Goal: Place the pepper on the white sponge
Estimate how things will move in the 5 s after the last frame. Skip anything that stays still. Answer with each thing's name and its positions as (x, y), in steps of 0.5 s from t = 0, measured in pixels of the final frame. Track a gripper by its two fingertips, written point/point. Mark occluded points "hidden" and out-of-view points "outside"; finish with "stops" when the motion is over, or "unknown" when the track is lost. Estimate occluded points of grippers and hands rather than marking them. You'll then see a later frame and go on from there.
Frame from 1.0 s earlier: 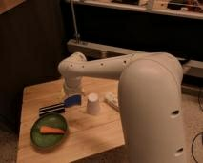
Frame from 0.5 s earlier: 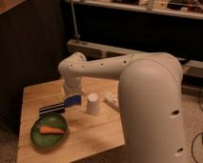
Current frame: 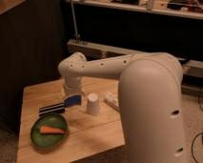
orange toy carrot: (51, 130) (51, 130) (51, 130) (51, 130) (51, 130) (51, 130) (51, 130) (51, 130) (51, 130) (50, 134) (49, 134)
robot's right gripper: (61, 101)/(82, 95) (61, 101)/(82, 95) (61, 101)/(82, 95) (53, 105)/(74, 95) (35, 123)/(53, 103) (30, 129)/(46, 107) (33, 139)/(48, 116) (35, 144)/(48, 121) (37, 145)/(47, 122) (39, 143)/(45, 128) (40, 135)/(41, 133)

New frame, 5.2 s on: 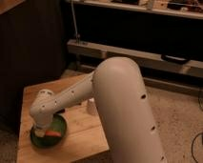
orange toy carrot: (49, 133) (53, 119) (62, 109) (68, 106) (69, 105) (70, 103) (72, 101) (73, 100) (73, 100) stops
robot's right gripper: (39, 132)/(40, 131) (44, 118)/(45, 116) (57, 105)/(58, 104) (63, 102)/(64, 101) (63, 101)/(64, 100) (67, 98)/(67, 97) (67, 95)/(68, 94) (68, 95)/(69, 94) (66, 98)/(70, 92) (61, 102)/(72, 88) (61, 103)/(72, 88)

